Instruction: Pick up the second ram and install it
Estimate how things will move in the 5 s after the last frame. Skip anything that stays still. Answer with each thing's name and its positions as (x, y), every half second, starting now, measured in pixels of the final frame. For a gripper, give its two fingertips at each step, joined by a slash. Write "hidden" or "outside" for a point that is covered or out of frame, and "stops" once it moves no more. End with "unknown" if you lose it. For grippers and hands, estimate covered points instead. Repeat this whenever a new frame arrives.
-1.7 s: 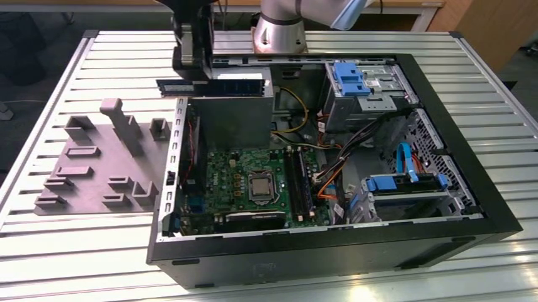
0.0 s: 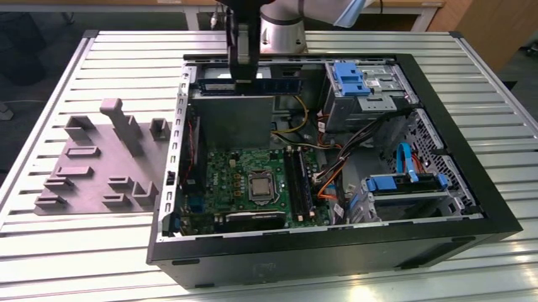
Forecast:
RAM stick: (250, 87) (263, 87) (276, 86) (289, 86) (302, 86) (308, 86) stops
gripper: (243, 104)/(243, 106) (254, 103)/(254, 105) (267, 102)/(267, 104) (279, 102)/(279, 104) (291, 101)/(292, 103) (298, 101)/(298, 103) stops

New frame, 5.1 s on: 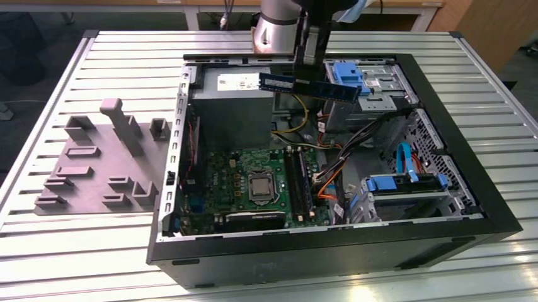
RAM stick: (309, 88) (309, 89) (309, 90) (310, 91) (310, 93) (310, 94) (310, 96) (309, 97) (309, 99) stops

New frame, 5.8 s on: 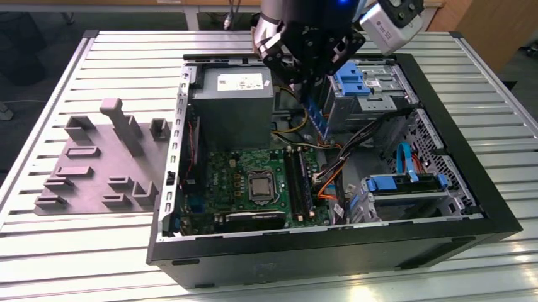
RAM stick: (308, 104) (308, 105) (307, 107) (307, 108) (307, 109) (306, 111) (306, 114) (306, 116) (305, 118) stops
gripper: (303, 110)/(300, 110) (303, 111)/(300, 111) (303, 112)/(301, 112) (303, 112)/(301, 113) (303, 112)/(301, 113) (303, 114)/(300, 114) (303, 117)/(300, 117) (302, 119)/(300, 119) (302, 121)/(299, 121) stops

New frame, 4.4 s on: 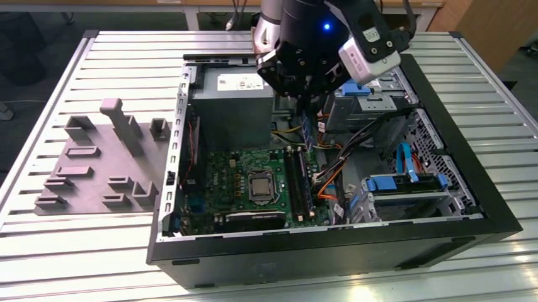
RAM stick: (305, 119) (305, 121) (304, 123) (304, 124) (304, 126) (303, 127) (303, 129) (303, 130) (303, 132) (302, 135) (301, 138)
gripper: (302, 122)/(299, 122) (301, 123)/(299, 124) (301, 125)/(299, 125) (301, 126)/(298, 126) (301, 127)/(298, 128) (300, 129)/(298, 129) (300, 130)/(298, 130) (300, 131)/(298, 132) (300, 133)/(297, 133) (299, 135)/(297, 135) (299, 138)/(296, 138)

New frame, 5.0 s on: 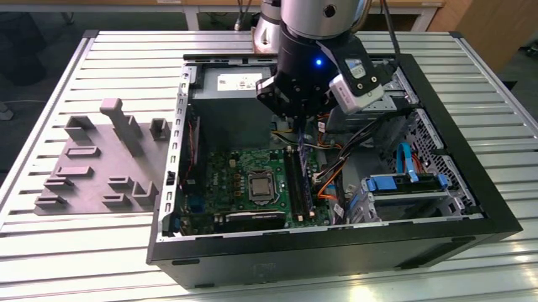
RAM stick: (301, 138) (301, 139) (301, 139) (301, 140) (301, 141) (300, 144) (300, 148) (300, 150) (301, 151) (301, 154) (300, 157)
gripper: (299, 138)/(296, 138) (299, 140)/(296, 140) (298, 140)/(296, 140) (299, 140)/(296, 141) (298, 141)/(296, 141) (298, 144)/(296, 144) (298, 147)/(295, 147) (297, 149)/(295, 150) (298, 149)/(296, 150) stops

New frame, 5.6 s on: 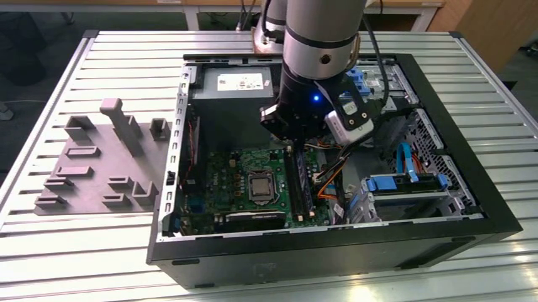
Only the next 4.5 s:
RAM stick: (300, 160) (299, 163) (299, 166) (298, 168) (298, 169) (298, 170) (298, 172) (298, 174) stops
gripper: (299, 156)/(297, 157) (298, 160)/(296, 160) (298, 163)/(296, 163) (298, 164)/(296, 164) (298, 164)/(296, 164) (298, 165)/(295, 166) (298, 167)/(295, 167) (297, 169)/(295, 169) stops

